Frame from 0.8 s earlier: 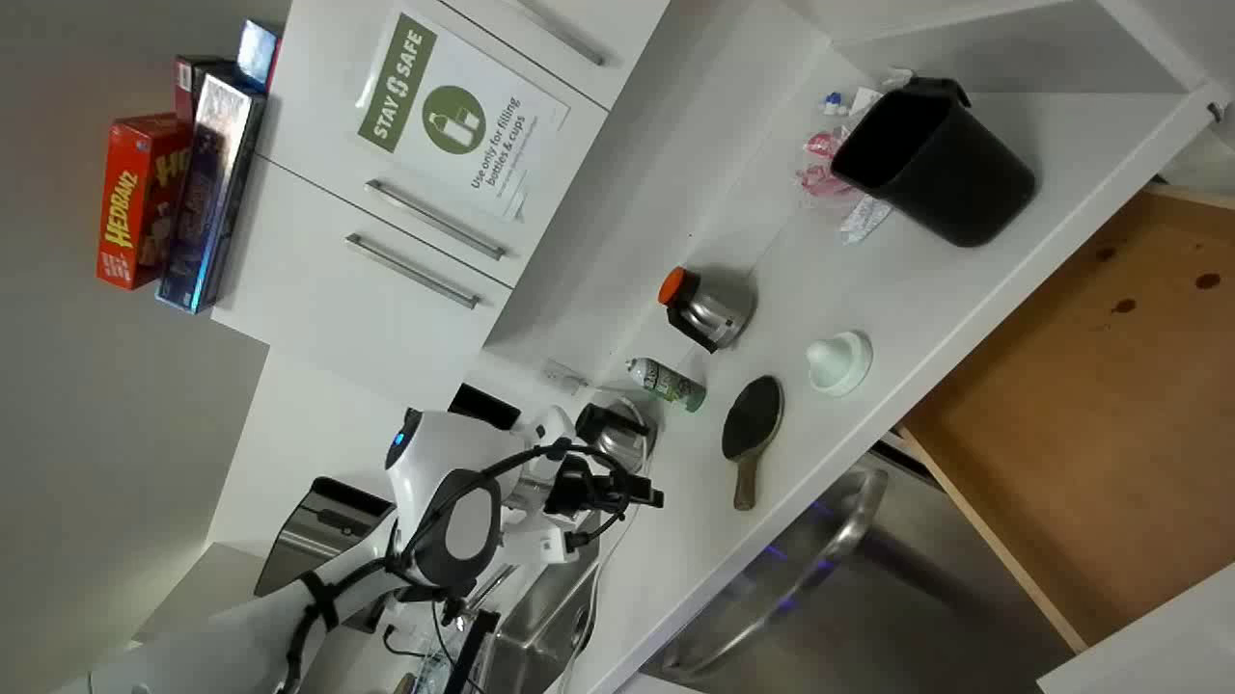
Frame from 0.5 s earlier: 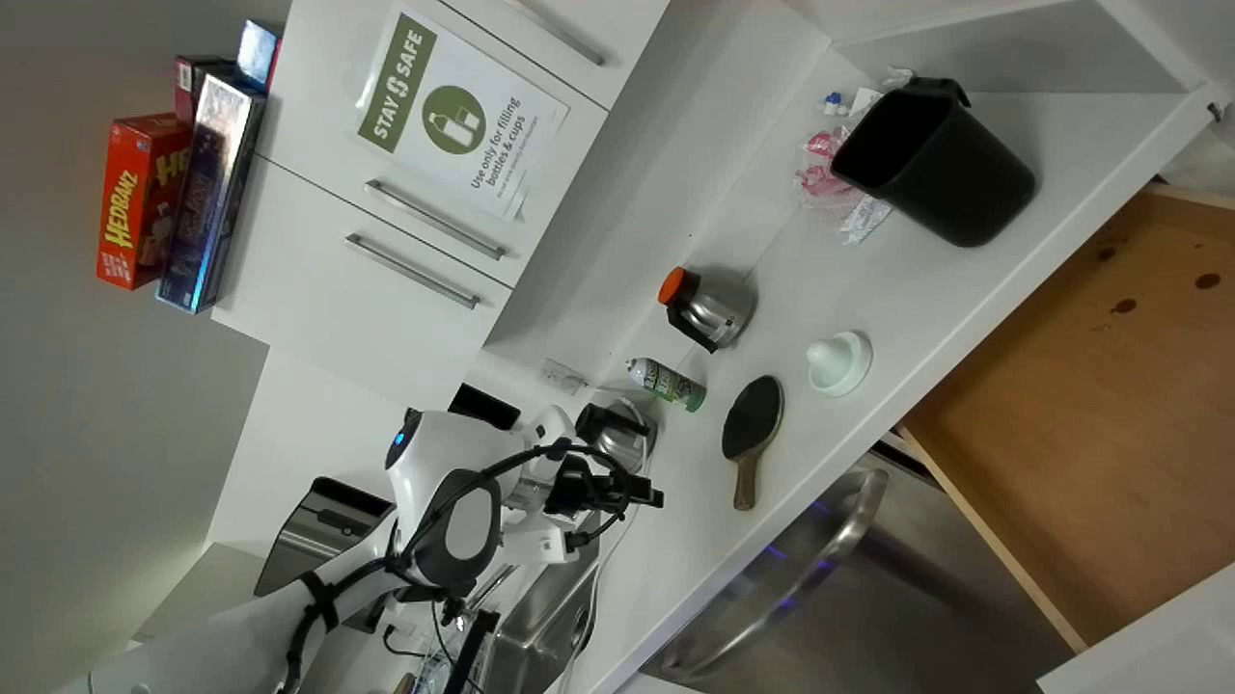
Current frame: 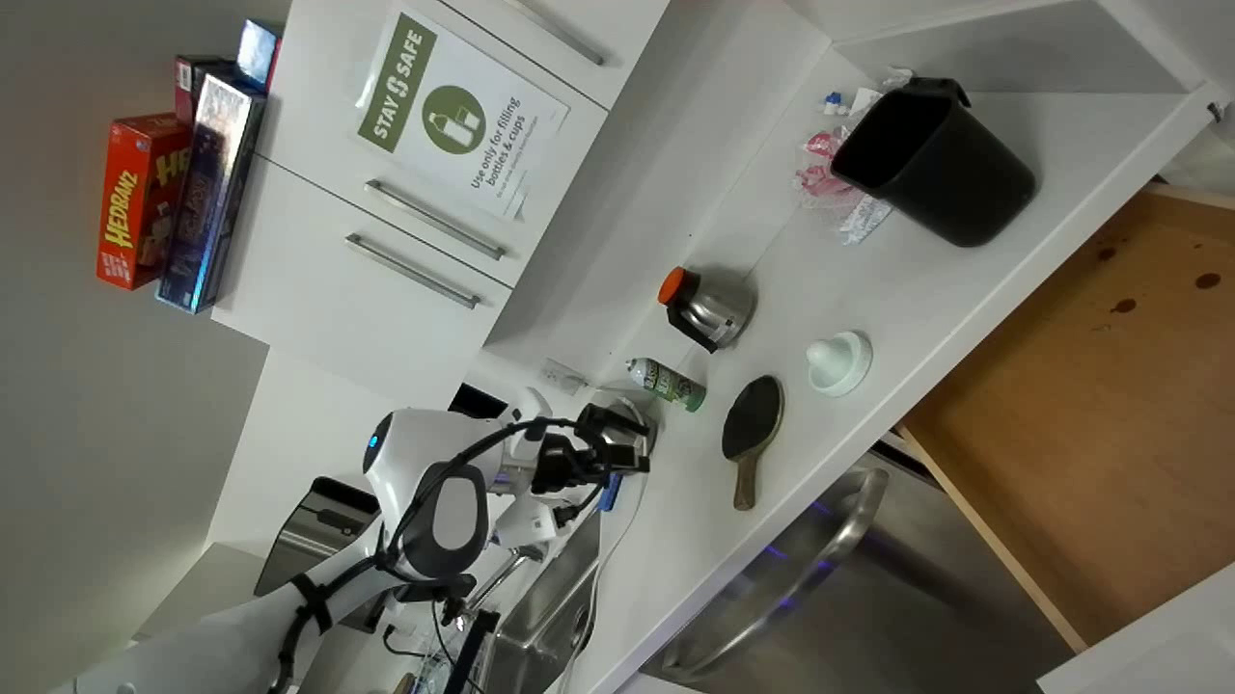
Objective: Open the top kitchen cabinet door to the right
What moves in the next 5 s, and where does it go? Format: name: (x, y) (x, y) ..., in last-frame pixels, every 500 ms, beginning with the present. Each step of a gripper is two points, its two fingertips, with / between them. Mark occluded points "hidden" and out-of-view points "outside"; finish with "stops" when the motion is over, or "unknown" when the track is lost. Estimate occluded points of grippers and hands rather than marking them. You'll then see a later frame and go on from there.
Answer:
gripper: (645, 462)/(609, 476) (570, 367)/(545, 397) (520, 322)/(503, 361) (511, 315)/(493, 353) (469, 270)/(452, 313) (454, 238)/(437, 282) (456, 221)/(440, 266) (452, 214)/(436, 259) (459, 206)/(443, 250) (459, 217)/(451, 236) (457, 225)/(454, 232)

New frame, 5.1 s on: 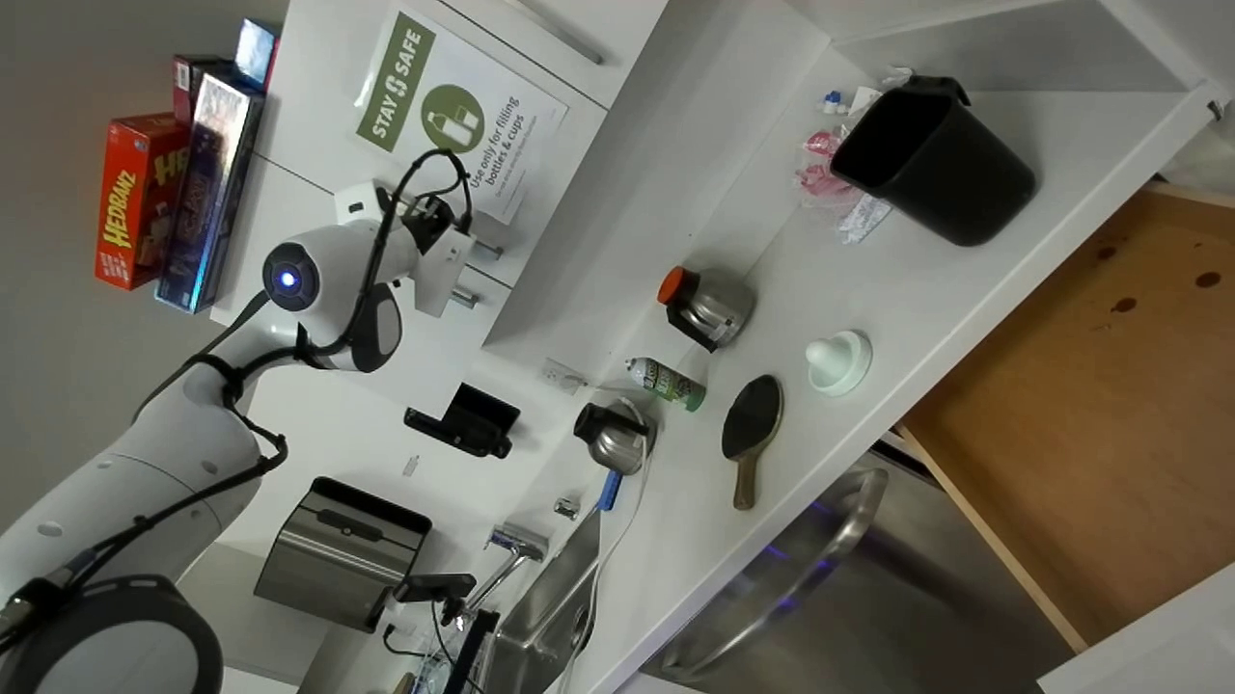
white cabinet door with green sign: (430, 125) (426, 123) (423, 121) (422, 119) (421, 116) (421, 113) (421, 109) (422, 103) (426, 89) (439, 69) (443, 64)
gripper: (456, 225)/(454, 231) (453, 226)/(450, 233) (445, 226)/(441, 234) (442, 213)/(438, 222) (443, 210)/(438, 219) (443, 209)/(438, 219) (444, 207)/(438, 217) (446, 217)/(408, 251) (467, 181)/(410, 234) (437, 106)/(407, 174) (319, 177)/(335, 234)

